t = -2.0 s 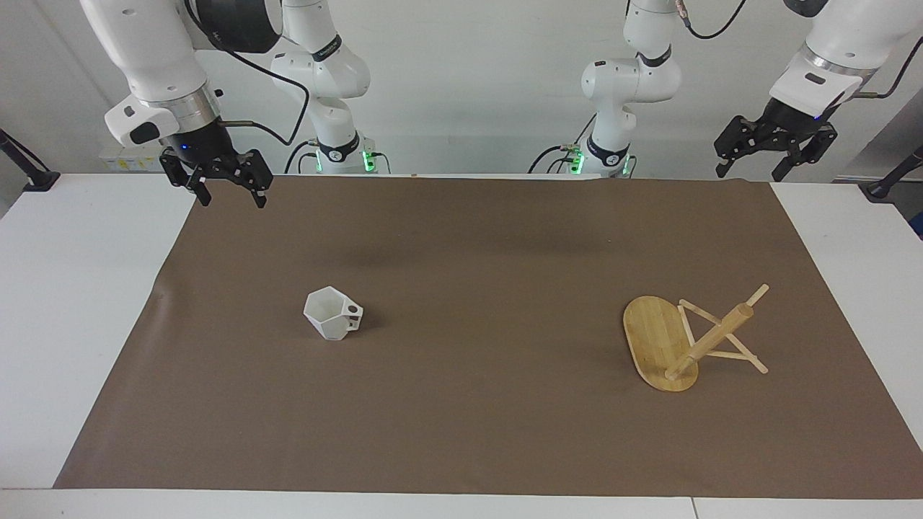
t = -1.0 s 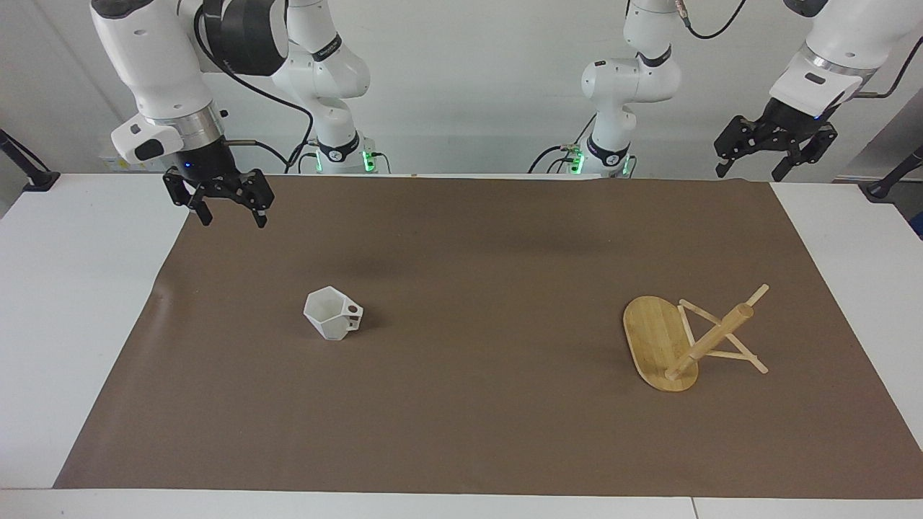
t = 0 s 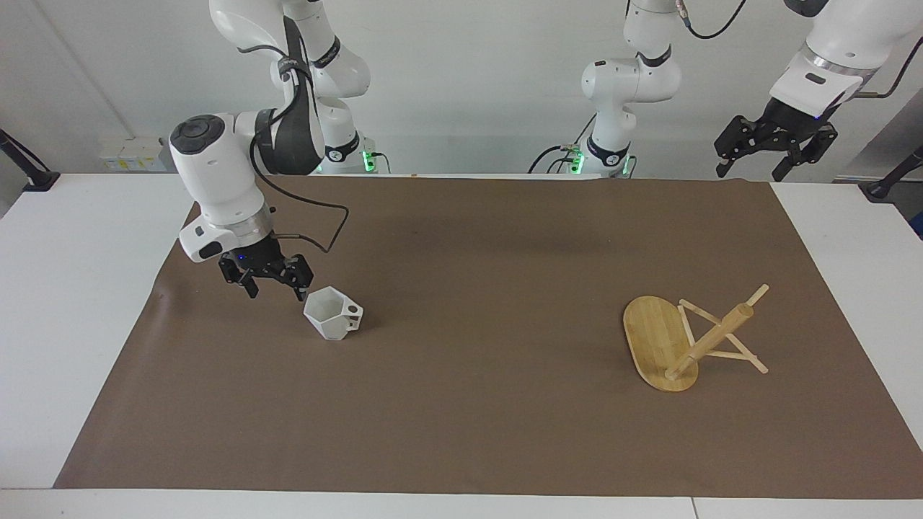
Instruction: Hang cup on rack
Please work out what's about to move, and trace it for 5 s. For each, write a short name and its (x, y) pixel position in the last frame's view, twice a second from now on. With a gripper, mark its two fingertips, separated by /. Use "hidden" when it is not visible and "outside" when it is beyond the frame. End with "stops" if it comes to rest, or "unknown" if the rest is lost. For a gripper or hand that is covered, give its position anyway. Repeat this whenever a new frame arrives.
white hexagonal cup: (332, 313) (332, 313) (332, 313) (332, 313) (332, 314) (346, 316) (405, 299) (474, 260) (501, 229) (527, 205) (555, 181)
robot's left gripper: (724, 173)/(777, 175) (724, 173)/(777, 175) (724, 172)/(777, 175) (724, 173)/(777, 175) (724, 172)/(777, 175) (724, 172)/(777, 175) (732, 172)/(785, 174) (719, 172)/(773, 182) (683, 177)/(732, 204) (660, 185)/(702, 220) (640, 185)/(675, 221)
robot's right gripper: (256, 295)/(301, 298) (275, 311)/(316, 316) (286, 309)/(324, 316) (297, 313)/(317, 317) (307, 315)/(309, 315) (328, 314)/(329, 314) (393, 297)/(395, 297) (441, 264)/(442, 264) (467, 237)/(468, 236) (499, 215)/(501, 214) (529, 192)/(530, 191)

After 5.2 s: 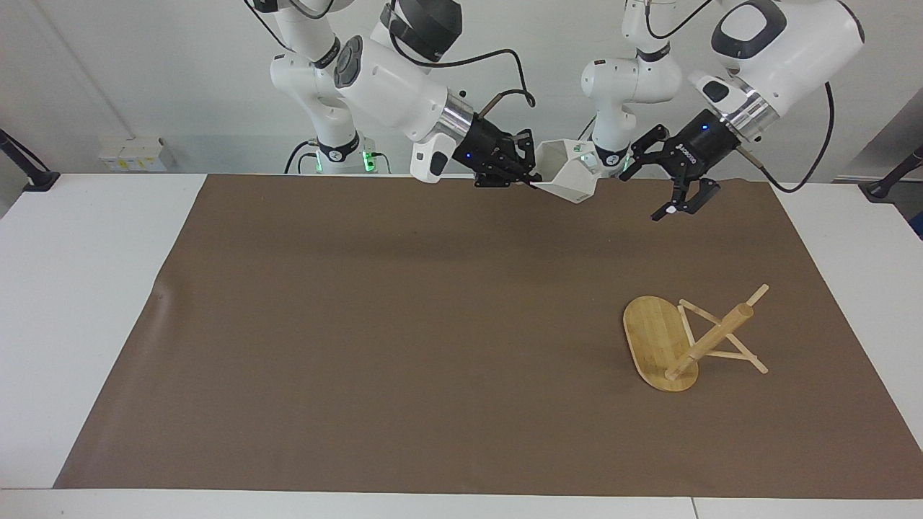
white hexagonal cup: (567, 170) (573, 166) (575, 163) (577, 162) (577, 163) (577, 163) (577, 163) (577, 163) (578, 165) (582, 169) (590, 185)
robot's left gripper: (626, 181)/(656, 218) (608, 173)/(631, 209) (597, 168)/(618, 204) (583, 162)/(604, 200) (579, 159)/(600, 197) (576, 165)/(592, 193) (576, 164)/(591, 193) (576, 165)/(593, 195) (577, 166)/(594, 195) (584, 174)/(604, 203) (589, 186)/(614, 214)
robot's right gripper: (538, 184)/(539, 183) (544, 179)/(545, 177) (546, 176)/(548, 175) (547, 175)/(548, 174) (546, 176)/(547, 175) (545, 176)/(547, 175) (545, 176)/(547, 175) (543, 178)/(548, 174) (525, 186)/(559, 164) (518, 189)/(556, 165) (474, 221)/(512, 201)

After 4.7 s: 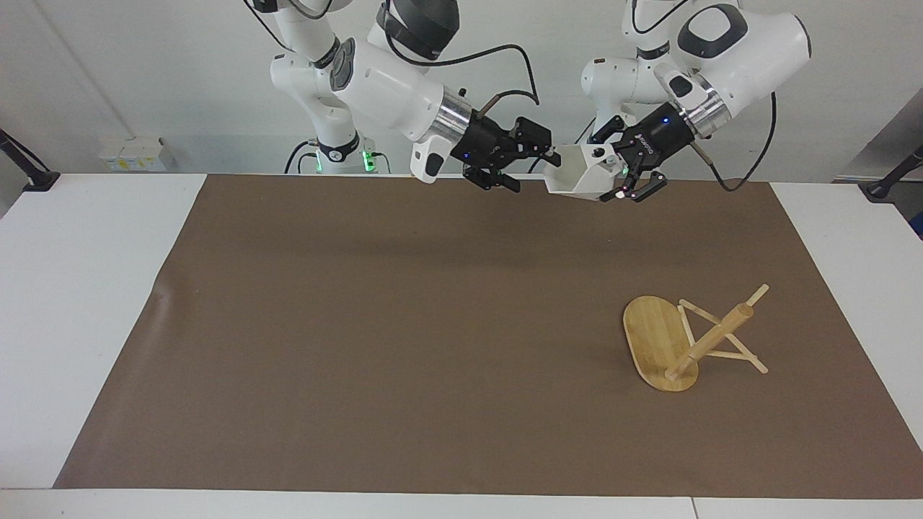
white hexagonal cup: (584, 172) (594, 195) (605, 219) (605, 249) (613, 278) (641, 298) (654, 312) (669, 320) (681, 325) (685, 326) (687, 334)
robot's left gripper: (587, 182)/(610, 210) (595, 192)/(621, 218) (597, 205)/(629, 224) (593, 227)/(625, 242) (595, 258)/(626, 271) (620, 277)/(654, 288) (630, 291)/(663, 301) (642, 302)/(673, 308) (649, 306)/(677, 307) stops
robot's right gripper: (504, 200)/(540, 178) (449, 236)/(491, 219) (385, 261)/(432, 250) (323, 267)/(373, 260) (268, 268)/(320, 266) (211, 267)/(262, 271) (211, 242)/(261, 246) (209, 214)/(261, 219) (208, 199)/(261, 203) (195, 188)/(246, 194) (185, 188)/(236, 196)

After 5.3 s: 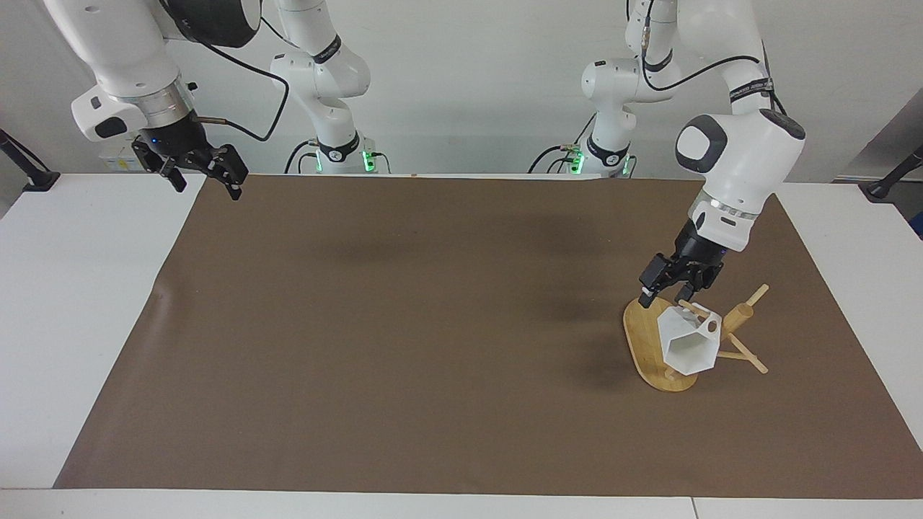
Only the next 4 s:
robot's left gripper: (647, 304)/(681, 302) (653, 259)/(695, 260) (677, 208)/(724, 207) (696, 189)/(749, 189) (698, 188)/(753, 190) (698, 186)/(752, 187) (700, 185)/(753, 186) (699, 184)/(752, 186) (708, 176)/(761, 178)

